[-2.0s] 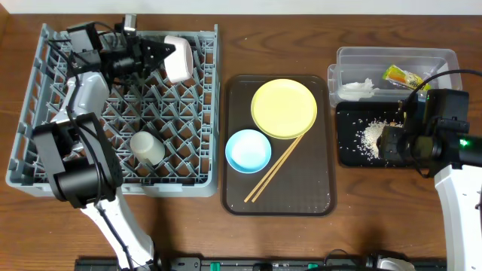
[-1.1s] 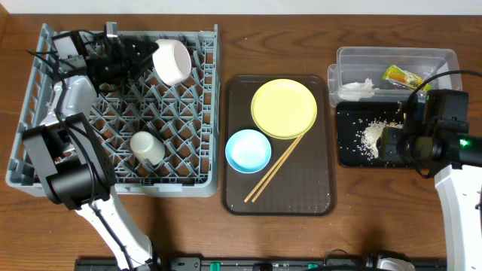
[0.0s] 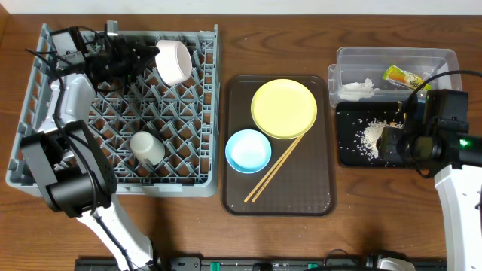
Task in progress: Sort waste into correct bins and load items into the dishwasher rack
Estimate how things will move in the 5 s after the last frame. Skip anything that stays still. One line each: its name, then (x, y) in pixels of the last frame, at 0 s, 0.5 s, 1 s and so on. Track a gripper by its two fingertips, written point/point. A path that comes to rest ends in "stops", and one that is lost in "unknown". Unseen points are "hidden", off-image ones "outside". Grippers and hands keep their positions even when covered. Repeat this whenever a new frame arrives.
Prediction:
pale pink bowl: (174, 62) (171, 60) (172, 70) (169, 77) stops
light blue bowl: (248, 151) (248, 151) (248, 151) (248, 151) (248, 151) (248, 151) (248, 151) (248, 151) (246, 150) (241, 141) (231, 120)
robot's left gripper: (157, 42)/(157, 42) (153, 34)/(153, 33) (157, 45)/(157, 45) (149, 57)/(150, 36) (129, 58)/(140, 37) (125, 80)/(152, 63) (196, 103)/(236, 105) (252, 134)/(286, 148) (263, 153)/(278, 162) (270, 158)/(271, 158) (259, 119)/(260, 120)

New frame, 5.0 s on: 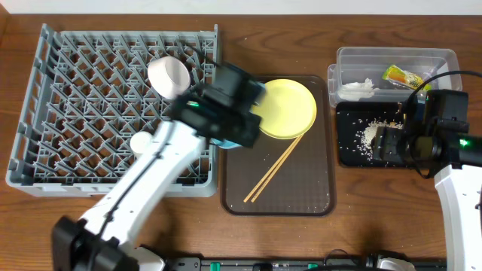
light blue bowl: (234, 122) (200, 106) (190, 105) (179, 105) (172, 107) (172, 114) stops
robot's left gripper: (264, 124)/(264, 124) (204, 88)/(204, 88) (179, 83)/(179, 83) (178, 83)/(178, 83) (159, 99)/(161, 93) (145, 106)/(158, 91) (137, 80)/(166, 76) (228, 118)/(258, 134) (254, 151)/(279, 171) (257, 147)/(279, 165) (255, 152)/(278, 170)

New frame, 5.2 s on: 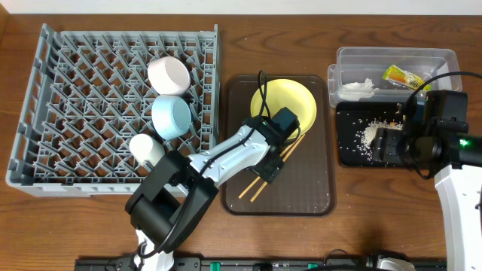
wooden chopstick: (270, 166) (261, 169) (256, 168) (244, 143) (212, 109) (207, 114) (200, 124) stops
robot's left gripper: (256, 153)/(277, 169) (267, 163)/(270, 166) (258, 175)/(259, 176) (250, 147)/(251, 147) (217, 109)/(218, 109) (206, 103)/(220, 108) (221, 108)/(236, 114) (281, 140)/(295, 152) (285, 163)/(297, 174) (287, 171)/(289, 172) (287, 163)/(287, 164)

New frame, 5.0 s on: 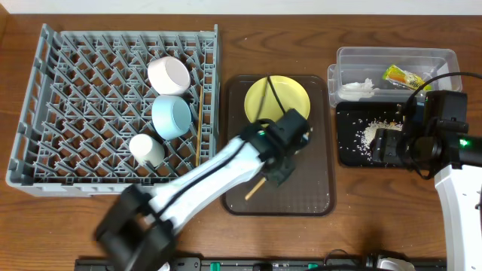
wooden chopstick: (279, 164) (217, 101) (204, 112) (201, 122) stops
yellow plate: (277, 105) (277, 105) (277, 105) (277, 105) (277, 105) (277, 105) (265, 108) (272, 103) (232, 82) (211, 81) (208, 88)
robot's left gripper: (287, 163)/(287, 164) (225, 99)/(226, 100) (212, 101)/(217, 102) (215, 93)/(228, 98) (284, 98)/(296, 109) (293, 120)/(303, 130) (296, 129)/(298, 130) (309, 120)/(309, 121) (262, 79)/(263, 79) (218, 67)/(219, 67) (218, 70)/(219, 70)

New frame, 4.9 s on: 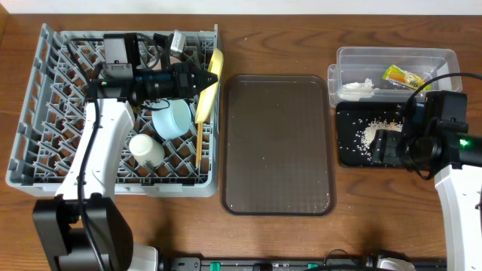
yellow plate: (209, 86) (208, 96) stops
robot's left gripper: (219, 70)/(219, 70) (211, 74)/(221, 72) (174, 74)/(201, 70) (131, 132)/(166, 122) (120, 140)/(159, 135) (113, 157)/(159, 155) stops
robot's right gripper: (372, 147)/(403, 153) (372, 147)/(403, 153) (367, 125)/(395, 131) (346, 132)/(376, 135) (358, 136)/(398, 139) (360, 161)/(401, 162) (358, 166)/(399, 167) (355, 169)/(397, 165) (352, 153)/(395, 146) (349, 156)/(390, 153) (349, 156)/(390, 153)

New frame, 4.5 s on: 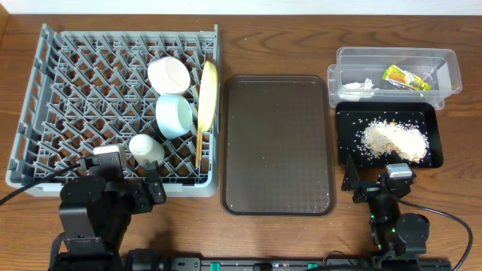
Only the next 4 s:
robot's left gripper: (113, 157)/(160, 155) (113, 157)/(160, 155) (112, 157)/(160, 155) (123, 168)/(166, 167) (135, 151)/(176, 153) stops

